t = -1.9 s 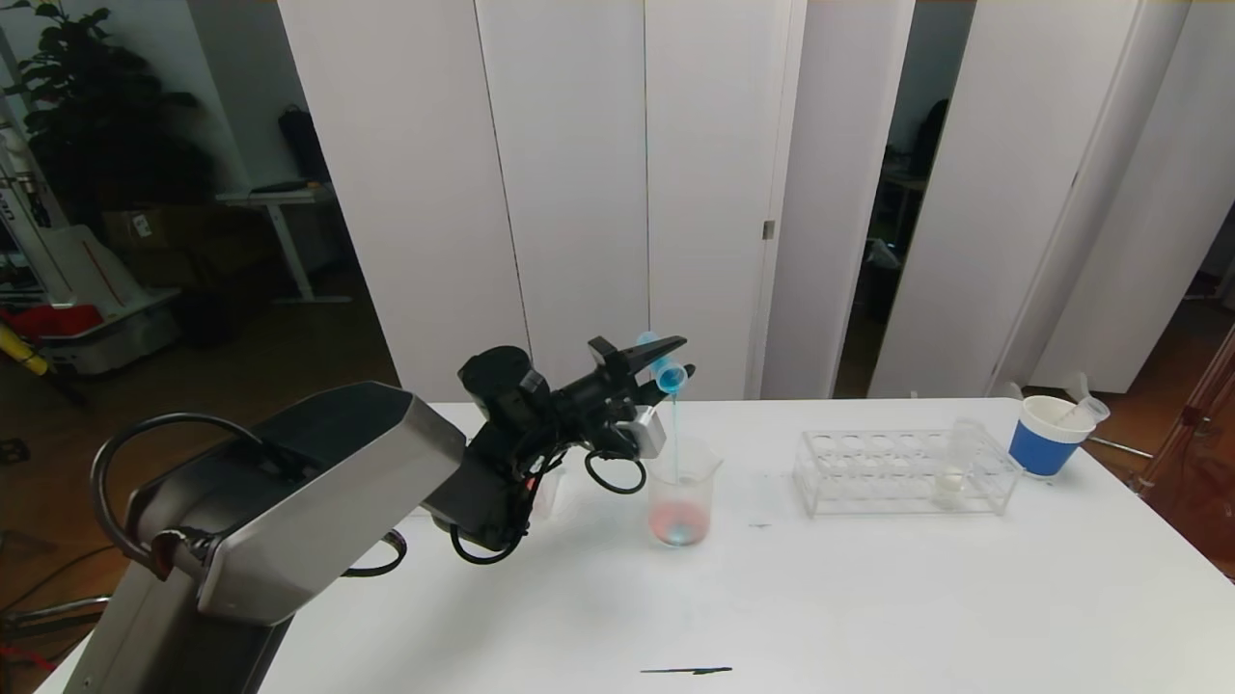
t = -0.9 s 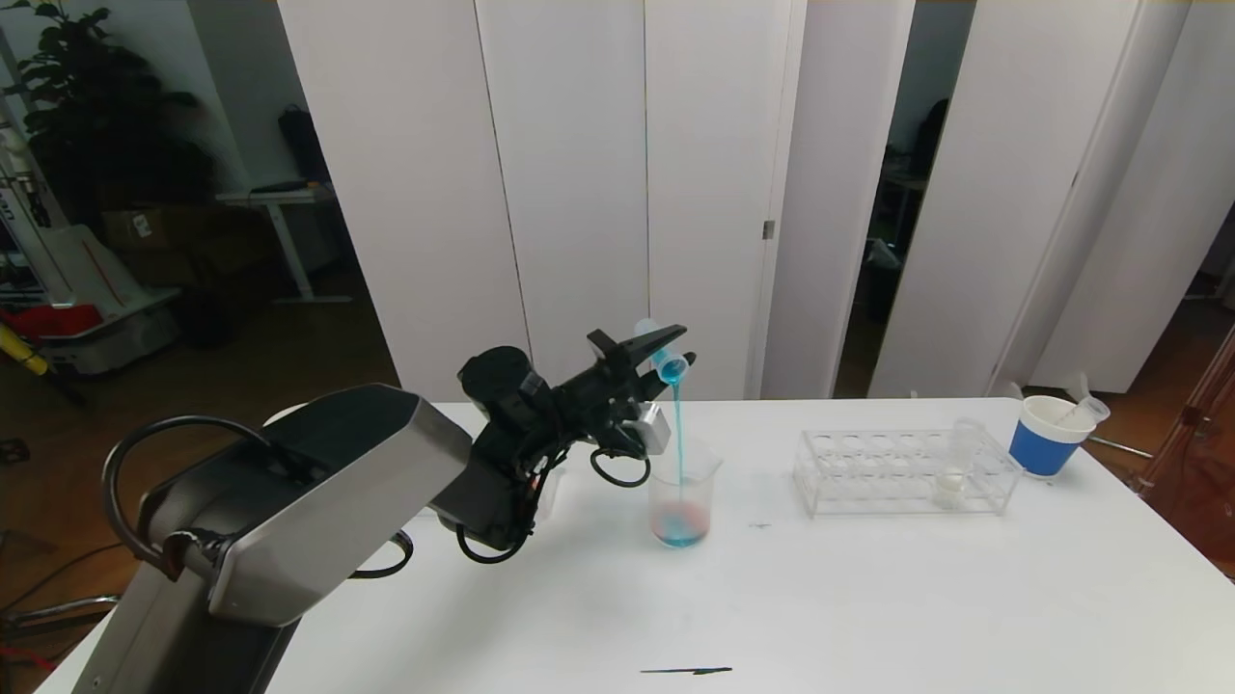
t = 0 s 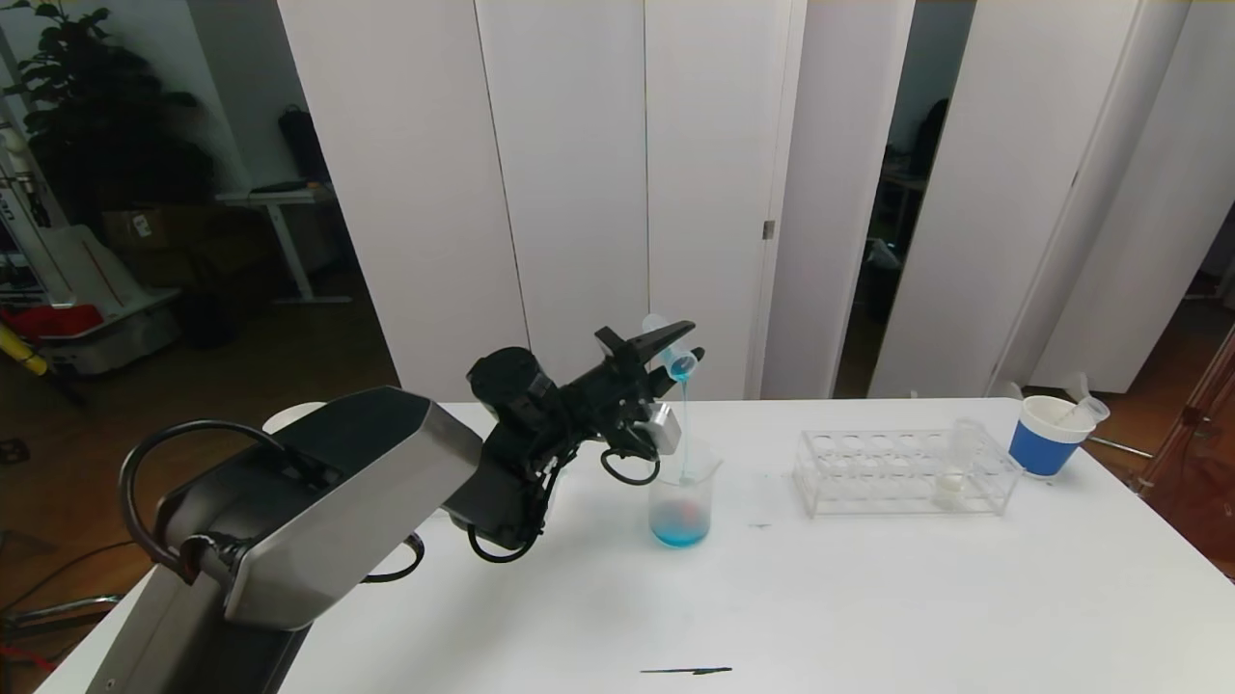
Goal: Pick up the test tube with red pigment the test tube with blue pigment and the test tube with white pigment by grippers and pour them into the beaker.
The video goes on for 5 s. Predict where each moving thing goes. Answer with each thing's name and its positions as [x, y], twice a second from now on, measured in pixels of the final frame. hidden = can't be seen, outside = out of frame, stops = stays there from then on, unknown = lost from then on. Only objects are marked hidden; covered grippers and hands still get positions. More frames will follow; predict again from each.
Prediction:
test tube with blue pigment: [668, 345] [666, 343] [666, 343] [648, 329] [620, 321] [586, 319] [548, 307] [390, 253] [301, 290] [298, 369] [303, 404]
robot's left gripper: [684, 342] [683, 340] [680, 341] [666, 336] [614, 307] [592, 296] [565, 291] [419, 223] [289, 256] [282, 342] [296, 385]

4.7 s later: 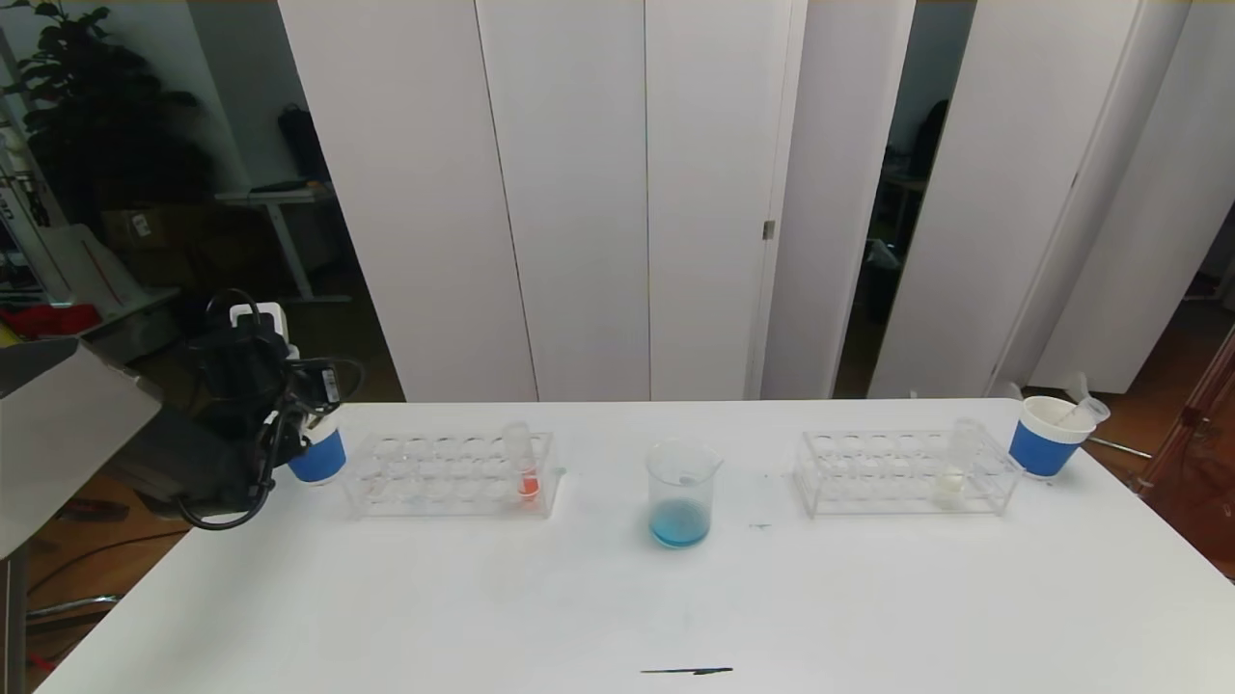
test tube with blue pigment: [303, 395] [304, 409] [304, 423] [302, 434] stops
robot's left gripper: [291, 368] [297, 396] [299, 398] [295, 381] [272, 325] [142, 331] outside outside outside outside outside

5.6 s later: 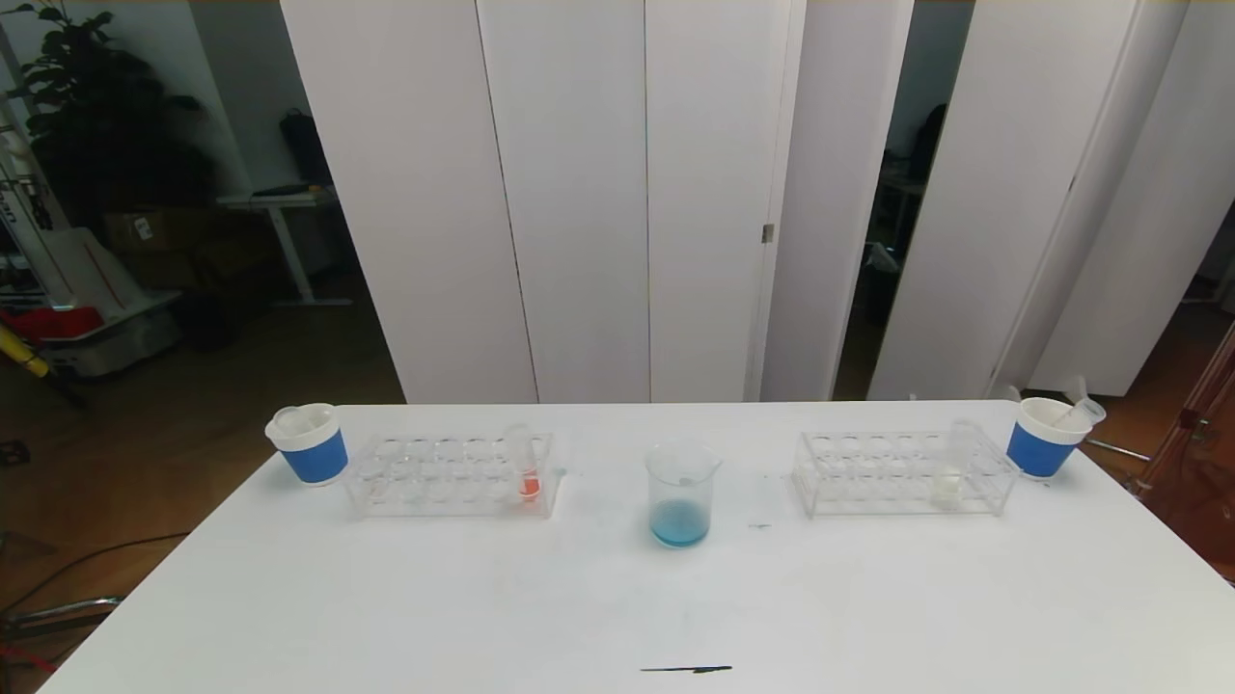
robot's left gripper: outside outside outside [148, 427] [375, 416] [451, 504] [486, 492] [495, 460] [499, 457] stops

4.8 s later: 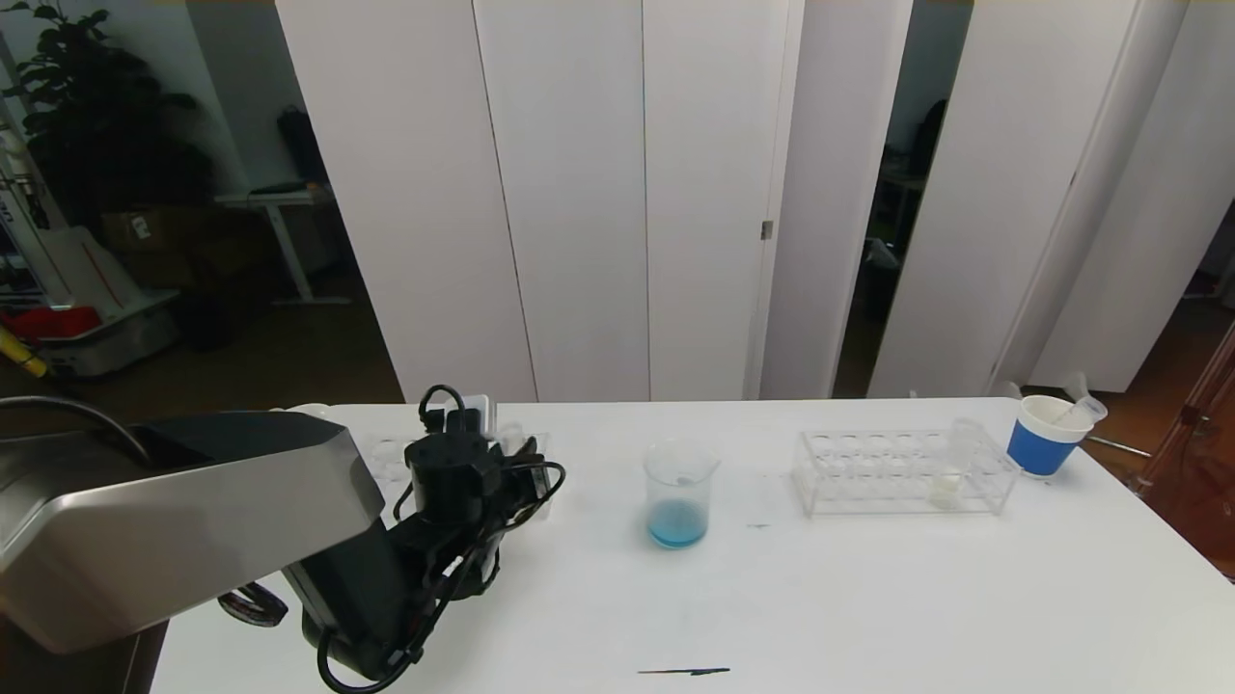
test tube with red pigment: [519, 465] [519, 465] [519, 465] [518, 428] [557, 357] [606, 327] [627, 334] [642, 344] [653, 356] [655, 373] [657, 378]
robot's left gripper: [505, 449] [506, 452] [509, 450] [515, 422] [541, 360] [596, 298] [638, 337] [645, 340] [656, 350] [659, 374] [661, 384]

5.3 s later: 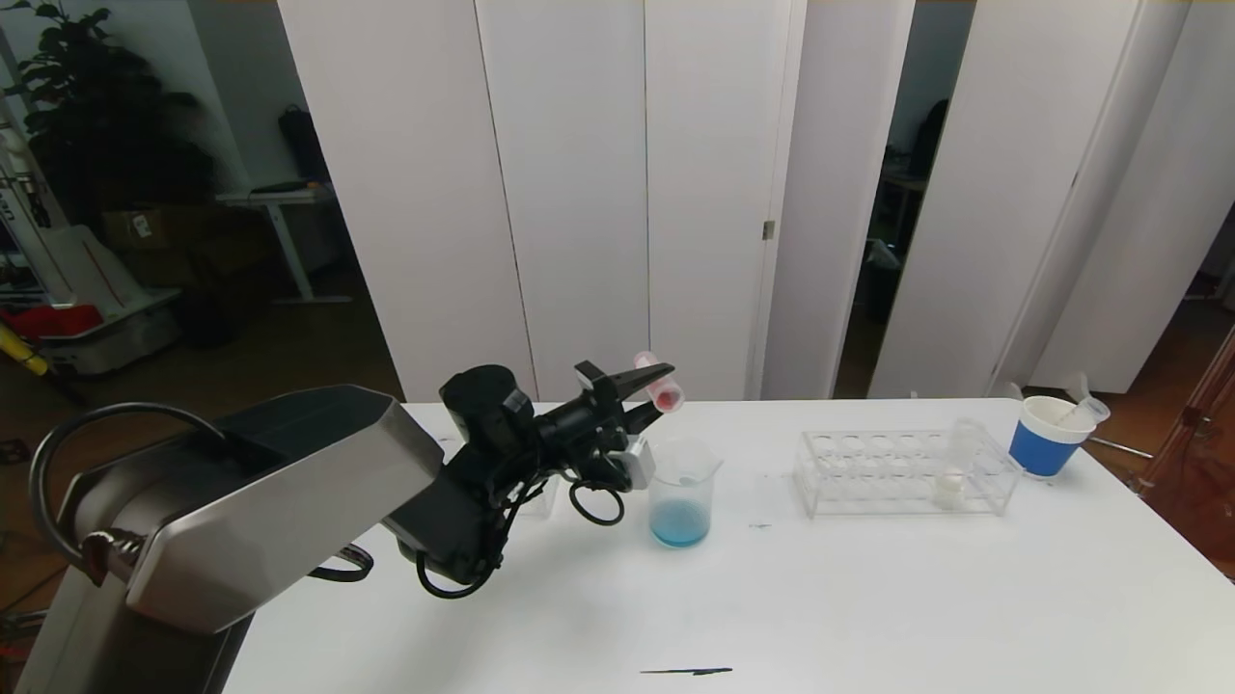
test tube with red pigment: [658, 382] [662, 384] [664, 381] [666, 374] [668, 370] [668, 367] [668, 365] [661, 361] [638, 344] [620, 341] [569, 331]
robot's left gripper: [662, 385] [665, 386] [668, 385] [671, 377] [671, 374] [671, 371] [670, 370] [663, 360] [638, 349] [617, 315] [601, 321]

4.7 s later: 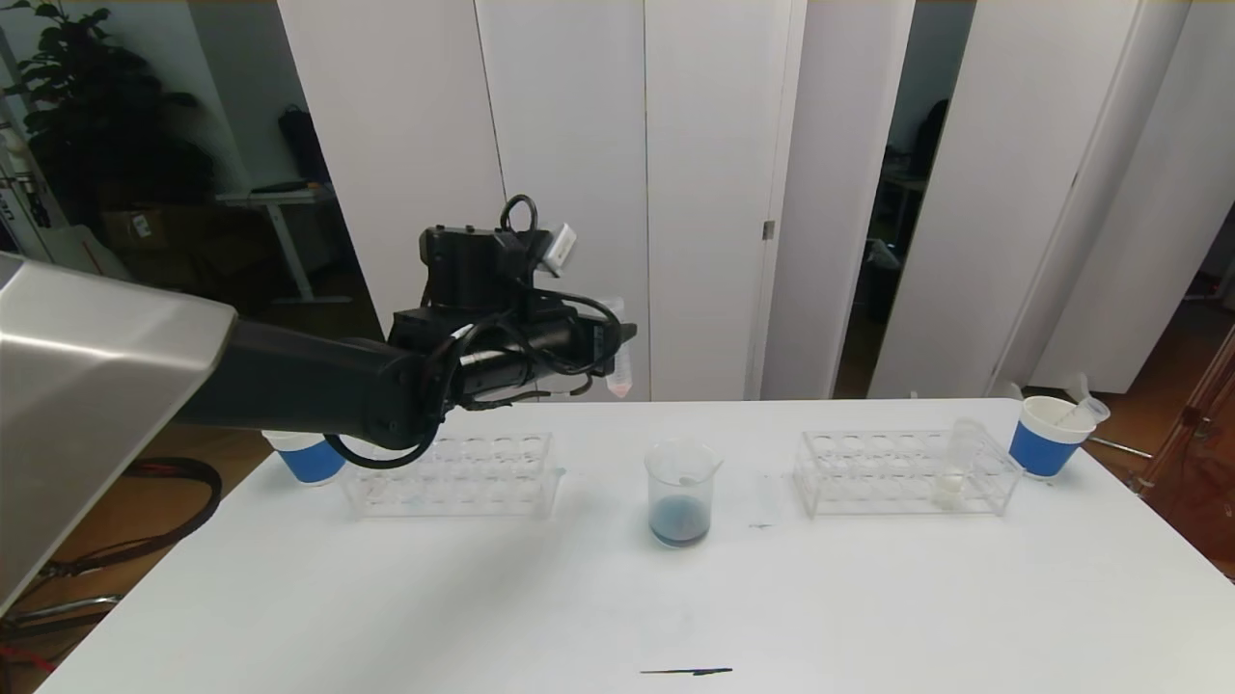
test tube with red pigment: [616, 347] [529, 317] [437, 294] [312, 314] [285, 364] [302, 395] [308, 411] [311, 418] [309, 414] [318, 425] [318, 426]
robot's left gripper: [609, 326] [581, 309] [433, 272] [302, 289] [291, 348] [301, 377] [305, 391] [305, 397] [303, 395] [301, 398] [293, 371]

